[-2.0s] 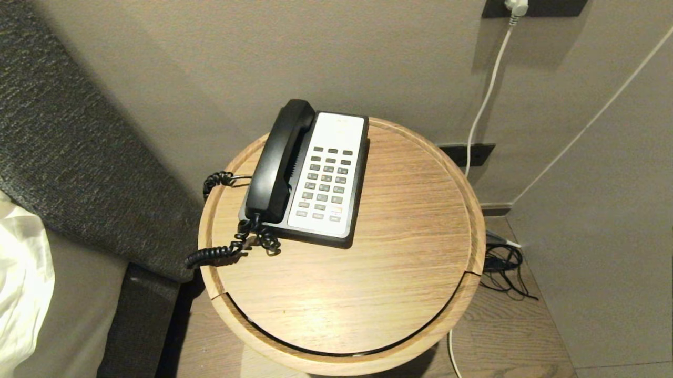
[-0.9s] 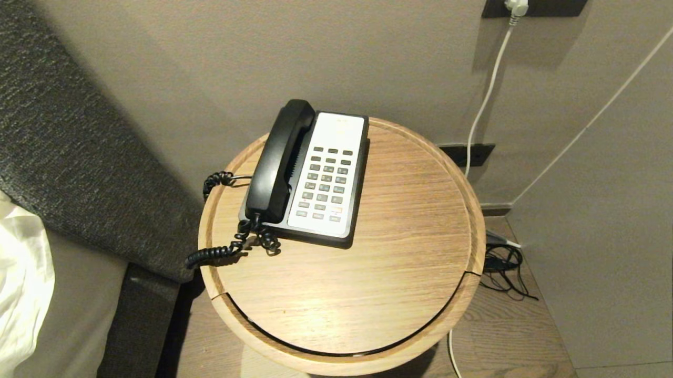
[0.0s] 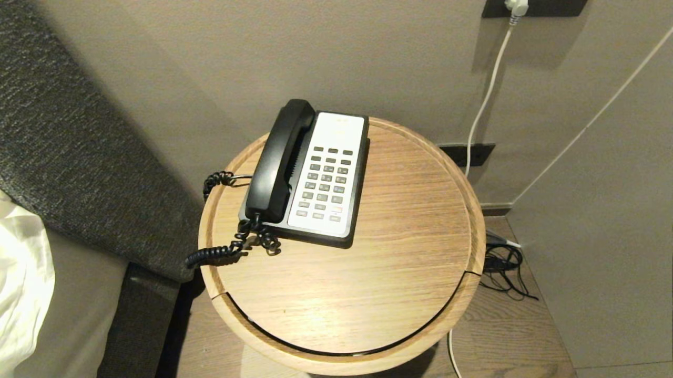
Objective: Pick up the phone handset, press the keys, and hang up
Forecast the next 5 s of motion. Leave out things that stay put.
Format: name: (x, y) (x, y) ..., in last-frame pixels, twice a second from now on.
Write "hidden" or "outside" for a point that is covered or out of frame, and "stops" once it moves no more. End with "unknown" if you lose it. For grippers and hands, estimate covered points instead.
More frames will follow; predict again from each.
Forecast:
robot's left gripper: outside (73, 66) (253, 109) (257, 120) (261, 138) (263, 144) (269, 148) stops

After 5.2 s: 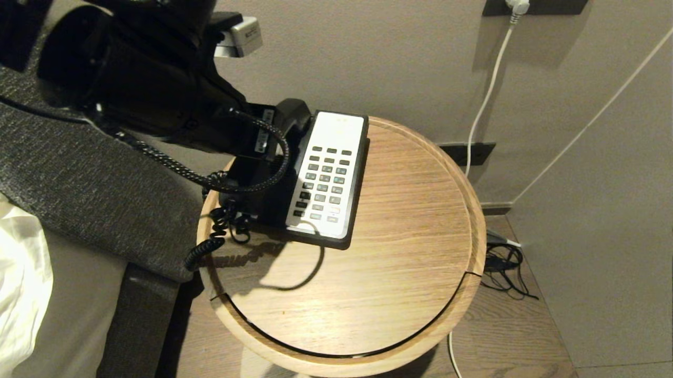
black phone handset: (262, 154) (135, 194) (8, 233) (0, 222) (2, 206) (14, 231) (13, 233) (12, 237) (14, 242) (18, 248) (19, 250)
robot's left gripper: (259, 141) (131, 134) outside outside outside outside outside outside outside outside outside
robot's right gripper: outside outside outside outside (546, 135) (398, 169) (359, 171) (355, 174) (356, 170) (355, 164) (351, 171)

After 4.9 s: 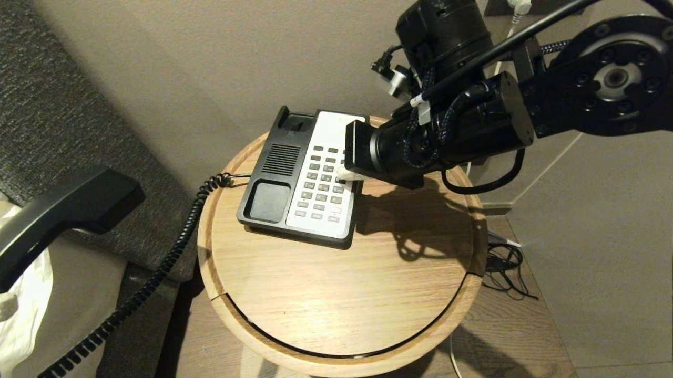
black phone handset: (19, 250) (19, 252) (20, 255) (22, 259) (25, 263) (27, 267) (27, 269) (29, 274) (30, 276) (32, 278) (35, 280)
robot's right gripper: (351, 170) (350, 175) (350, 172) (346, 177) (346, 181) (351, 182) (349, 177) (350, 191) (350, 201) (346, 211) (345, 214)

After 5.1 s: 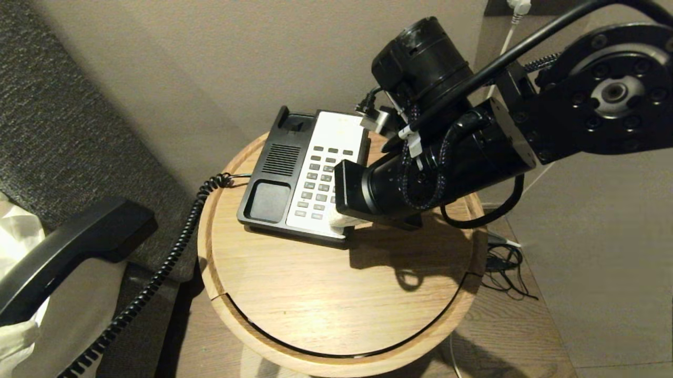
black phone handset: (36, 280) (56, 269) (77, 258) (100, 244) (161, 195) (222, 146) (240, 145) (256, 148) (262, 151) (266, 153) (271, 155)
robot's left gripper: outside outside outside (72, 259) (136, 175) (212, 139) (248, 143) (256, 139) (256, 148) (261, 141) (270, 152)
robot's right gripper: (346, 216) (351, 198) (426, 161) outside outside outside outside outside outside outside outside

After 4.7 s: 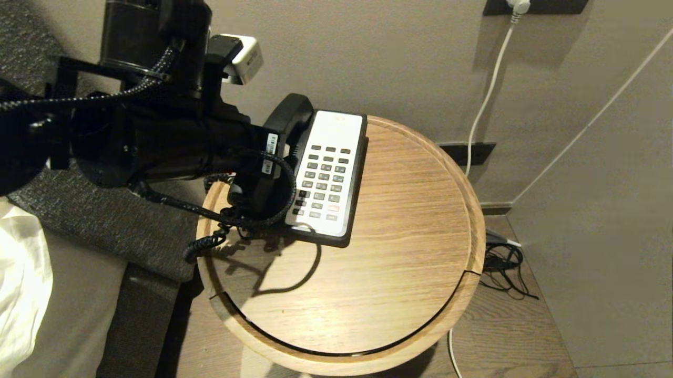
robot's left gripper: (264, 145) (271, 155) (270, 152) (253, 144) (233, 131) (238, 131) (246, 134) (255, 140) (247, 135) (256, 153) (258, 153)

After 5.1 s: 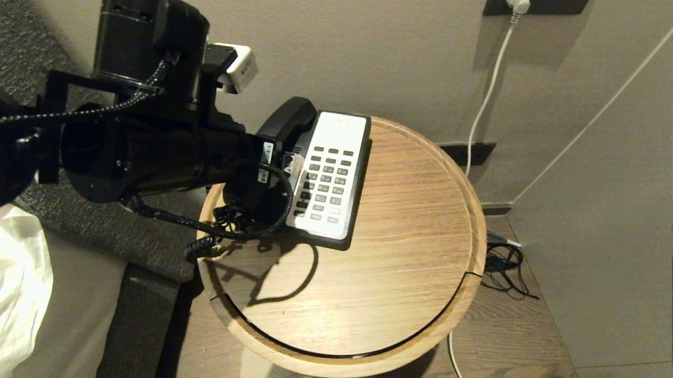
black phone handset: (265, 153) (265, 153) (265, 153) (265, 153) (263, 152) (259, 145) (256, 143) (257, 146) (263, 151) (272, 155) (281, 160)
robot's left gripper: (259, 153) (255, 142) (252, 145) (253, 144) (254, 148) (253, 144) (249, 134) (250, 140) (253, 147) (270, 151) (275, 157)

